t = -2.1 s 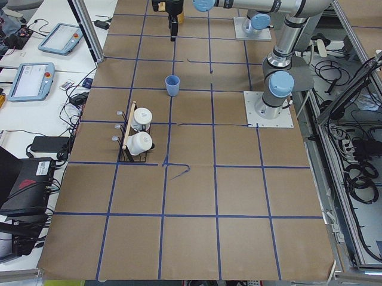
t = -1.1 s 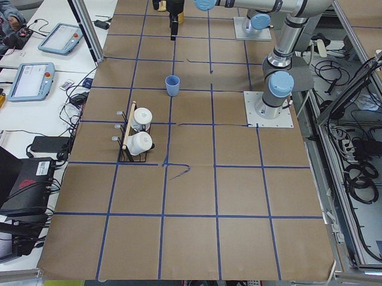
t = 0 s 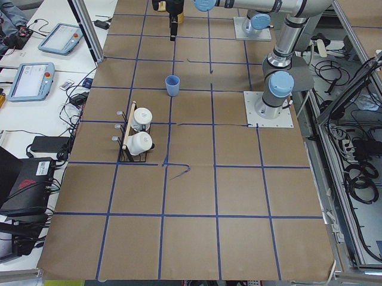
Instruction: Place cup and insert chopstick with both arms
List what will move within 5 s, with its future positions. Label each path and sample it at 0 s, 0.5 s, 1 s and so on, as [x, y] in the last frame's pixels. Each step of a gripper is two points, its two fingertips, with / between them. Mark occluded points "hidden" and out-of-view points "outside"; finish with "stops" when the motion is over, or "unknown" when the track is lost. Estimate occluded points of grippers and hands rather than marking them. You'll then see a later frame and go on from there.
light blue cup: [173, 85] [173, 85] [173, 85] [173, 85] [173, 85] [173, 85] [173, 81] [174, 68] [175, 51] [175, 52] [175, 54]
robot's left gripper: [173, 42]/[172, 31] [173, 44]/[172, 32] [172, 68]/[172, 57] [177, 89]/[176, 77] [175, 93]/[175, 83] [176, 94]/[176, 88] [175, 87]/[175, 86] [175, 62]/[175, 61] [178, 54]/[177, 53] [178, 57]/[178, 56] [178, 55]/[177, 50]
robot's right gripper: outside outside outside outside outside [172, 3]/outside [173, 6]/[182, 3] [174, 7]/[180, 5] [177, 6]/[178, 6] [179, 4]/[179, 4] [180, 0]/[180, 0]

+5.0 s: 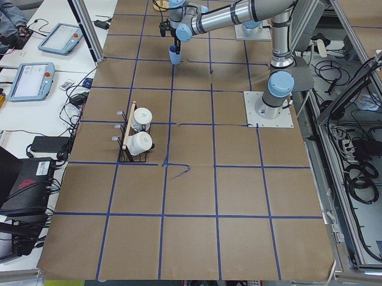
pink chopstick: hidden hidden hidden hidden hidden hidden [173, 26] [173, 30] [173, 36] [174, 41] [174, 43]
robot's left gripper: [178, 55]/[177, 50] [171, 50]/[173, 39] [173, 44]/[176, 34] [173, 46]/[175, 34] [175, 48]/[176, 36] stops
robot's right gripper: [180, 0]/[180, 0] outside outside outside [171, 2]/[172, 2] [170, 12]/[170, 12] [173, 20]/[173, 20] [175, 24]/[176, 24] [173, 25]/[181, 25] [168, 17]/[182, 17] [170, 6]/[182, 2]

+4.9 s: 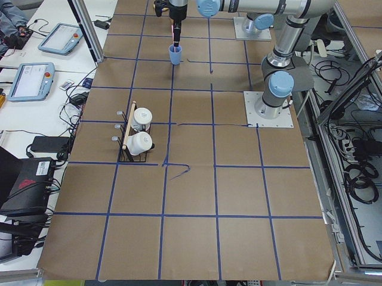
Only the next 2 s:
robot's right gripper: [168, 8]/[181, 6] outside outside outside outside

